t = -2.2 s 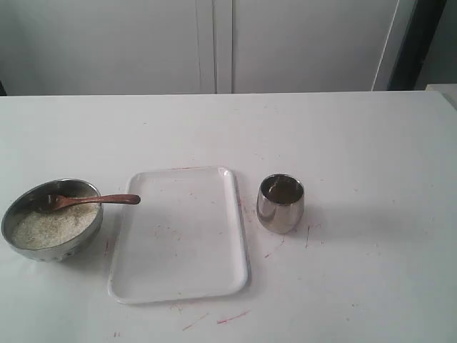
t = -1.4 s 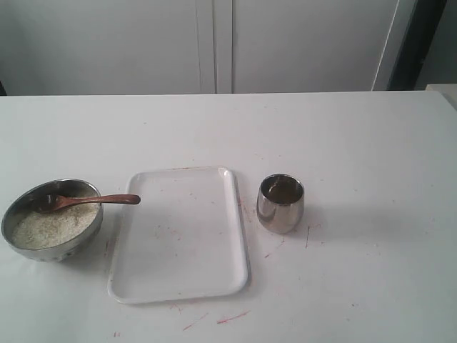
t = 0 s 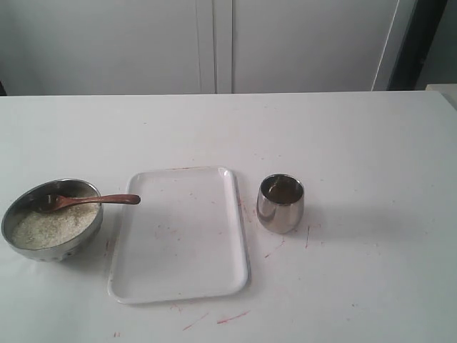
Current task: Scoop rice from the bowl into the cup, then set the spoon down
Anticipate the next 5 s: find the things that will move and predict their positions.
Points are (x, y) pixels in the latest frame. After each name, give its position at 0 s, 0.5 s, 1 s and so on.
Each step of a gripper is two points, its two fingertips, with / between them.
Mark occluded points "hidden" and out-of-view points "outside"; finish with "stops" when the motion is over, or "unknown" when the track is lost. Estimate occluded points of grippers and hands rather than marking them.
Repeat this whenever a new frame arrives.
robot's right gripper: outside outside (353, 61)/(353, 61) (340, 7)/(340, 7) outside outside (125, 70)/(125, 70) (145, 34)/(145, 34) outside (147, 135)/(147, 135) (135, 155)/(135, 155)

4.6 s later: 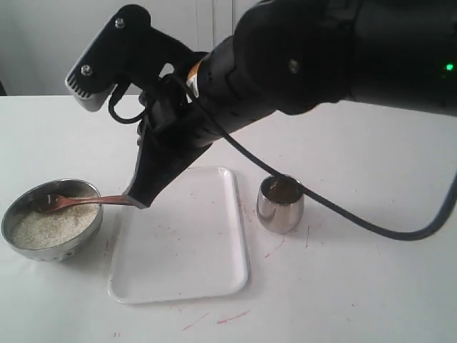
robot's right gripper: (147, 147)/(147, 147) (124, 154)/(124, 153) (142, 136)/(142, 136) (117, 151)/(117, 151) (111, 193)/(135, 162) (110, 205)/(134, 175) (111, 216)/(135, 187) (112, 217)/(135, 188) (116, 216)/(135, 192) (121, 209)/(131, 196) (124, 212)/(130, 202)

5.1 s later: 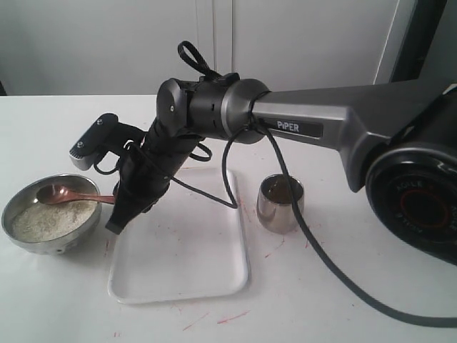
brown wooden spoon: (85, 197) (69, 198) (84, 200) (86, 193) (89, 188) (91, 191) (93, 200) (89, 205) (84, 209) (90, 209) (80, 204)
robot's right gripper: (124, 213)/(130, 203) (117, 208)/(122, 197) (131, 206)/(134, 194) (140, 183)/(141, 171) (137, 179)/(135, 166) (137, 179)/(135, 167) (143, 194)/(140, 181) (137, 202)/(136, 189) (131, 211)/(131, 198) (127, 223)/(132, 211) (123, 222)/(129, 210)

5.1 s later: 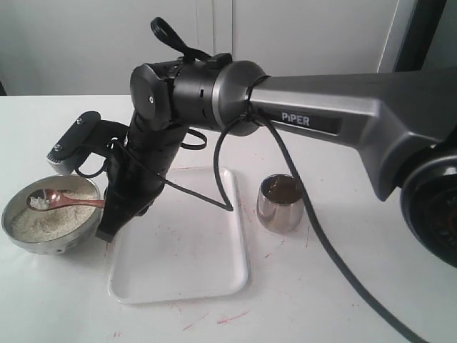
brown wooden spoon: (76, 202) (71, 190) (87, 168) (117, 139) (155, 129) (199, 131) (243, 134) (287, 153) (311, 159) (318, 156) (323, 168)
robot's right gripper: (121, 219)/(127, 208) (122, 206)/(129, 194) (152, 187)/(159, 175) (175, 160)/(182, 149) (199, 136)/(207, 126) (249, 156)/(255, 145) (294, 155)/(301, 144) (342, 178)/(349, 167) (361, 182)/(369, 172) (368, 180)/(377, 170) (376, 211)/(385, 201)

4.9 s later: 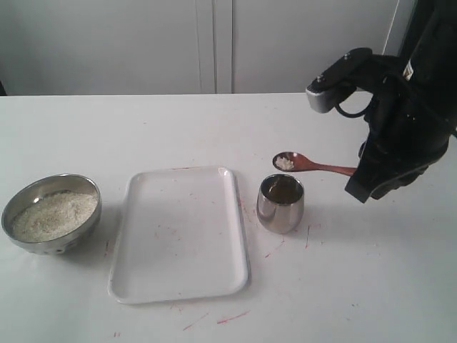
robot's right gripper: (371, 195)/(381, 185) (371, 200)/(380, 190) (371, 206)/(380, 196) (372, 208)/(382, 197) (378, 210)/(387, 198) (374, 205)/(384, 192) (369, 202)/(378, 189) (379, 189)/(385, 174) (384, 187)/(390, 173) (391, 184)/(395, 169) (395, 179)/(398, 164)

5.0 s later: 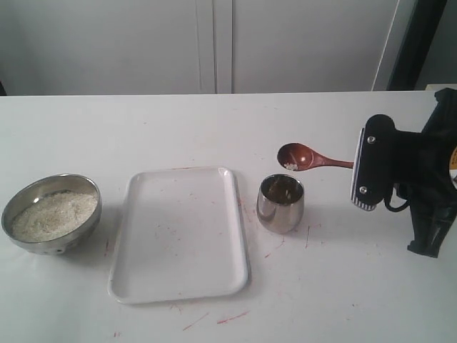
brown wooden spoon: (329, 161) (330, 156) (330, 151) (319, 107) (290, 88) (226, 105) (185, 145) (182, 190) (184, 208) (185, 216) (183, 213)
robot's right gripper: (395, 179)/(398, 163) (395, 170)/(397, 154) (397, 168)/(399, 152) (356, 152)/(368, 142) (321, 140)/(335, 135) (256, 158)/(268, 153) (216, 189)/(228, 182) (206, 225)/(218, 218) (209, 244)/(220, 238) (201, 245)/(213, 239) (200, 247)/(211, 241)

